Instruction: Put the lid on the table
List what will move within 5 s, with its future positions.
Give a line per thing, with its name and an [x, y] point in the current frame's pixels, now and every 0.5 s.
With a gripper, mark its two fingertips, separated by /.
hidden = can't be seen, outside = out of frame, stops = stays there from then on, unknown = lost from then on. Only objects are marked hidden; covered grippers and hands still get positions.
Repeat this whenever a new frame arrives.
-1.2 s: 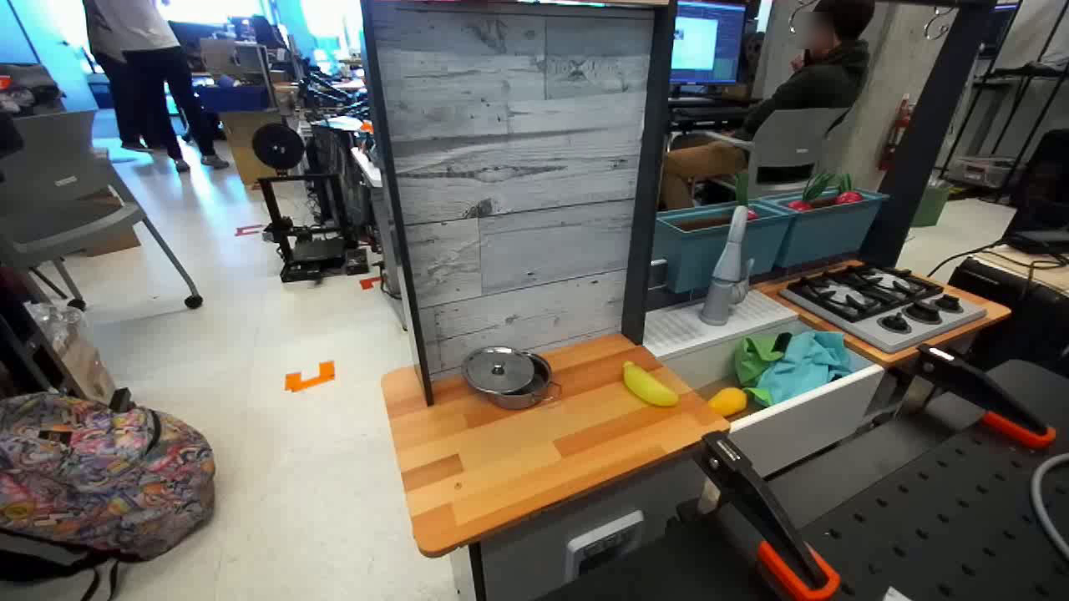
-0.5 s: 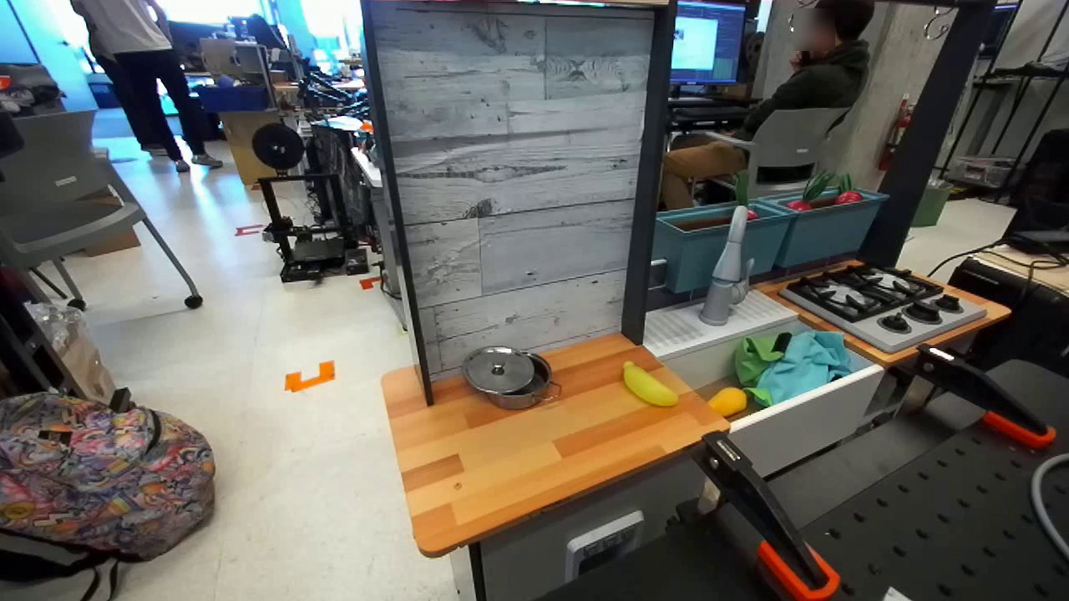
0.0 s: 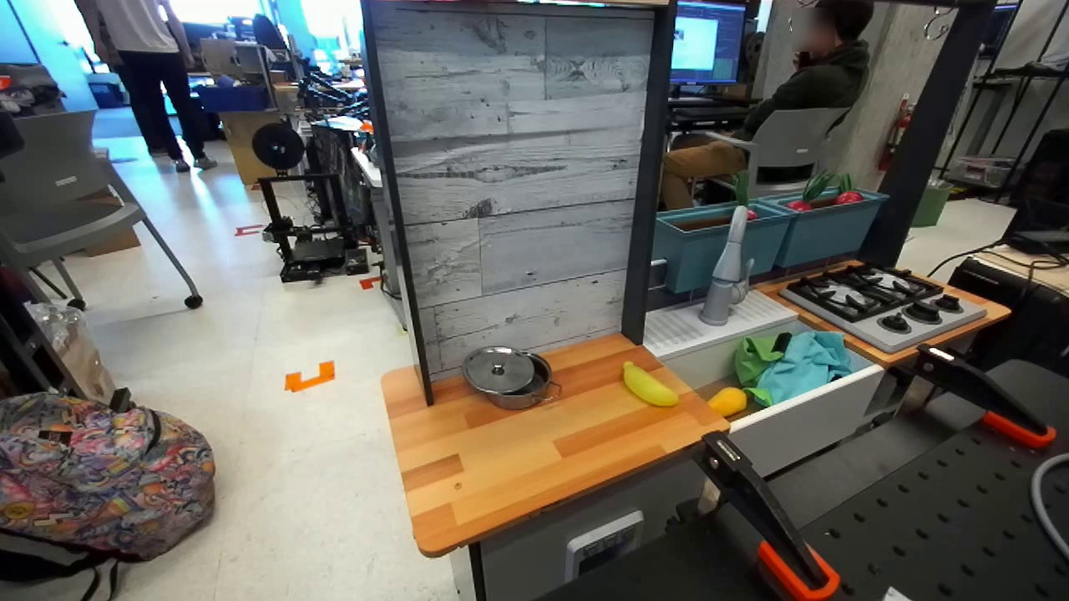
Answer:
gripper: outside [700, 140]/[604, 137] [639, 231]/[554, 221] [608, 288]/[533, 279] [580, 313]/[508, 305] [574, 323]/[503, 319] [568, 331]/[499, 328] [563, 362]/[497, 362] [537, 363]/[474, 367] [520, 368]/[483, 370] [507, 367]/[493, 368]

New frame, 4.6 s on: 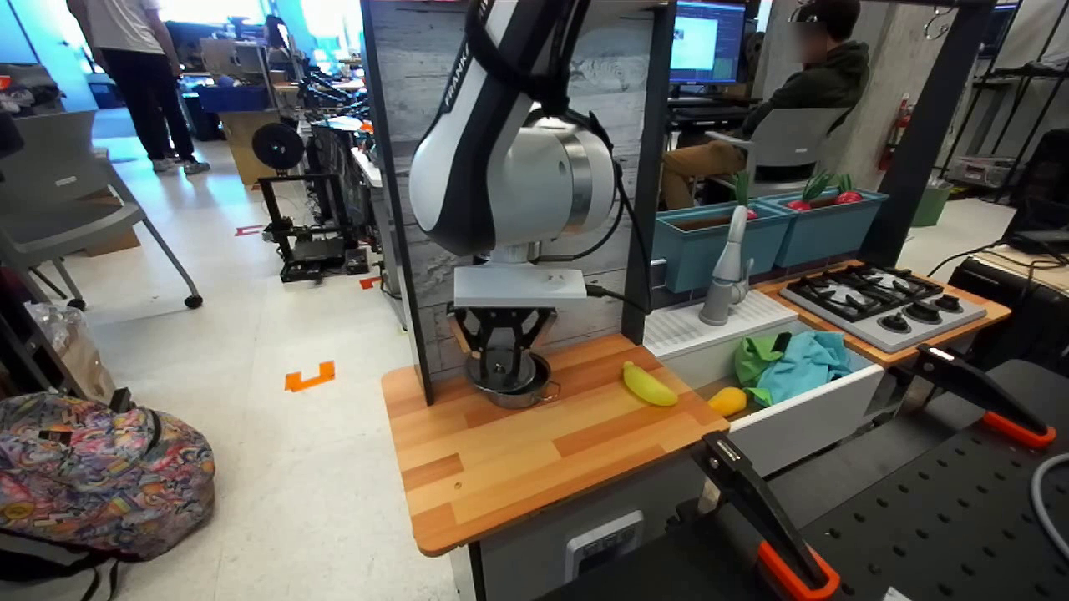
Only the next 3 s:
round metal pot lid: [498, 371] [499, 371] [507, 383] [515, 403] [527, 439] [534, 455] [538, 461]
gripper: [516, 367]/[486, 369] [507, 368]/[493, 368] [514, 372]/[500, 372] [523, 397]/[509, 399] [540, 436]/[525, 440] [544, 444]/[529, 450] [563, 450]/[533, 463]

